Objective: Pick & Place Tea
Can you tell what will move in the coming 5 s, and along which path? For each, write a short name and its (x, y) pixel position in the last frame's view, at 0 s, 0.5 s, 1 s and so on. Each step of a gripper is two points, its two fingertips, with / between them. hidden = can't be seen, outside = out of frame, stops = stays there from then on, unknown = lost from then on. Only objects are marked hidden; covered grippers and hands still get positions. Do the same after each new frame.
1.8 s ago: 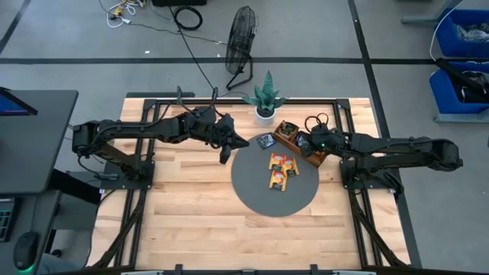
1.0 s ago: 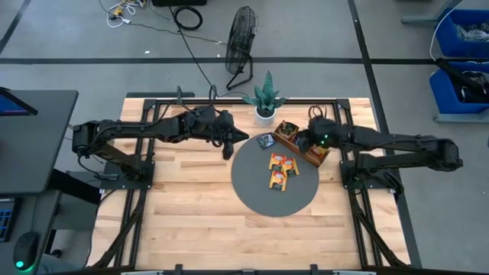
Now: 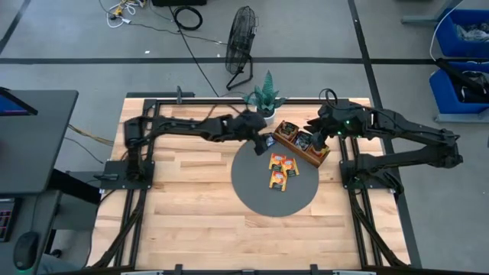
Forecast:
dark blue tea packet: (266, 141) (266, 141) (266, 141) (268, 141) (268, 141) (267, 142) (267, 141) (271, 119) (274, 82) (277, 85) (279, 84)
robot's left gripper: (264, 126)/(269, 135) (262, 134)/(267, 141) (263, 134)/(269, 141) (262, 134)/(268, 141) (260, 142)/(266, 148) (260, 145)/(262, 148) (261, 145)/(261, 145) (268, 120)/(268, 120) (273, 83)/(273, 83) (276, 88)/(276, 88) (277, 87)/(277, 87)
robot's right gripper: (303, 128)/(307, 123) (304, 128)/(307, 123) (303, 128)/(306, 123) (303, 129)/(306, 124) (303, 129)/(306, 124) (303, 129)/(306, 124) (303, 129)/(306, 124) (298, 124)/(301, 119) (285, 103)/(288, 100) (273, 102)/(276, 96) (276, 95)/(279, 91)

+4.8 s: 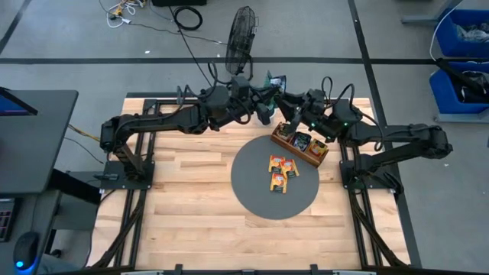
dark blue tea packet: (277, 85) (280, 84) (283, 82) (287, 81) (294, 112) (290, 140) (273, 141) (268, 139) (269, 139) (277, 134) (283, 129)
robot's left gripper: (277, 88)/(277, 88) (277, 87)/(277, 87) (277, 87)/(277, 87) (271, 91)/(272, 92) (258, 97)/(259, 98) (261, 118)/(261, 120) (265, 128)/(265, 138) (269, 132)/(269, 142) (269, 137)/(269, 137) (280, 130)/(280, 131) (280, 124)/(280, 124)
robot's right gripper: (274, 98)/(278, 92) (277, 94)/(278, 92) (278, 92)/(278, 92) (289, 90)/(289, 90) (300, 113)/(300, 113) (299, 145)/(299, 145) (281, 143)/(281, 143) (278, 141)/(278, 141) (276, 141)/(276, 141) (295, 125)/(296, 118) (296, 118)/(297, 111)

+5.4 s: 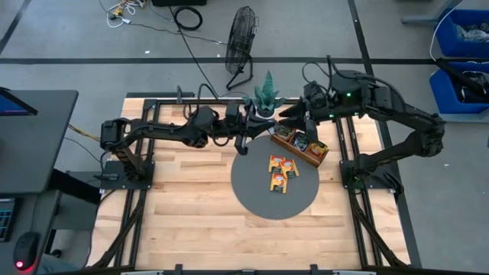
dark blue tea packet: (274, 127) (274, 125) (274, 125) (277, 125) (291, 128) (295, 135) (298, 140) stops
robot's left gripper: (274, 122)/(274, 122) (273, 124)/(273, 124) (273, 123)/(273, 123) (273, 124)/(272, 126) (272, 126)/(272, 126) (263, 126)/(263, 126) (262, 135)/(262, 135) (261, 133)/(261, 133) stops
robot's right gripper: (279, 123)/(279, 116) (280, 124)/(280, 117) (277, 125)/(277, 122) (280, 122)/(280, 122) (299, 128)/(299, 128) (302, 138)/(302, 138) (300, 139)/(300, 139) (301, 138)/(301, 138) (300, 140)/(300, 140) (299, 142)/(299, 142) (299, 144)/(299, 144)

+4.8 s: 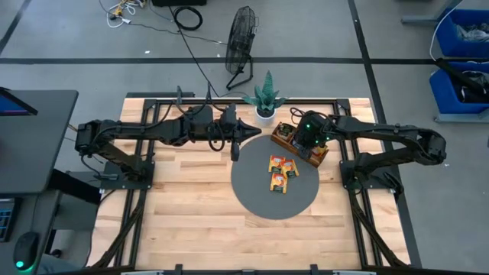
robot's left gripper: (261, 131)/(261, 131) (261, 131)/(261, 131) (261, 132)/(261, 132) (261, 133)/(261, 133) (261, 133)/(261, 133) (261, 133)/(261, 133) (261, 133)/(261, 133) (258, 138)/(258, 138) (255, 138)/(256, 141) (253, 138)/(255, 143) (252, 141)/(253, 146)
robot's right gripper: (299, 144)/(299, 144) (299, 144)/(299, 143) (298, 145)/(302, 138) (302, 141)/(306, 134) (302, 142)/(308, 135) (301, 141)/(306, 134) (305, 139)/(310, 132) (308, 137)/(313, 132) (300, 156)/(301, 154) (293, 180)/(293, 172) (289, 182)/(288, 169)

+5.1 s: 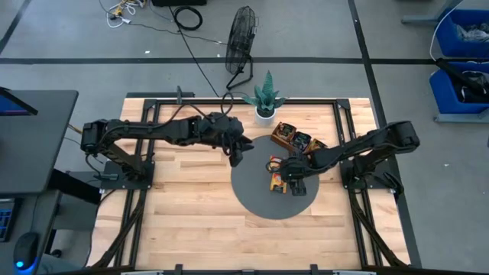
yellow tea packet: hidden hidden hidden (281, 174) (281, 177) (280, 176) (279, 171) (279, 150) (278, 129) (277, 112) (274, 110)
robot's left gripper: (252, 142)/(253, 147) (251, 143)/(252, 148) (251, 143)/(252, 148) (250, 146)/(251, 151) (248, 150)/(249, 155) (249, 150)/(250, 155) (249, 150)/(250, 155) (249, 150)/(250, 155) (249, 143)/(251, 148) (261, 123)/(263, 128) (261, 116)/(264, 120)
robot's right gripper: (289, 183)/(288, 170) (288, 180)/(288, 173) (289, 178)/(289, 178) (282, 172)/(282, 172) (285, 177)/(286, 171) (286, 175)/(288, 165) (284, 175)/(285, 169) (284, 169)/(284, 168) (280, 146)/(280, 146) (278, 112)/(278, 112) (273, 108)/(273, 108)

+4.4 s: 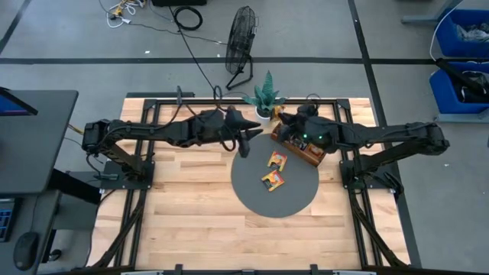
yellow tea packet: (278, 112) (274, 111) (270, 109) (267, 108) (266, 120) (266, 131) (258, 148) (254, 153) (253, 154) (258, 151) (280, 140)
robot's left gripper: (260, 125)/(262, 130) (261, 117)/(263, 121) (262, 114)/(264, 119) (261, 111)/(263, 116) (261, 115)/(261, 115) (259, 127)/(259, 127) (248, 150)/(248, 150) (245, 153)/(245, 153) (245, 153)/(245, 153) (245, 151)/(245, 153) (238, 133)/(240, 140)
robot's right gripper: (279, 114)/(279, 114) (274, 109)/(274, 109) (272, 108)/(272, 108) (267, 109)/(267, 109) (263, 113)/(264, 112) (274, 120)/(279, 112) (266, 140)/(267, 129) (251, 156)/(250, 145) (250, 151)/(250, 148) (252, 148)/(252, 148) (280, 134)/(280, 134)

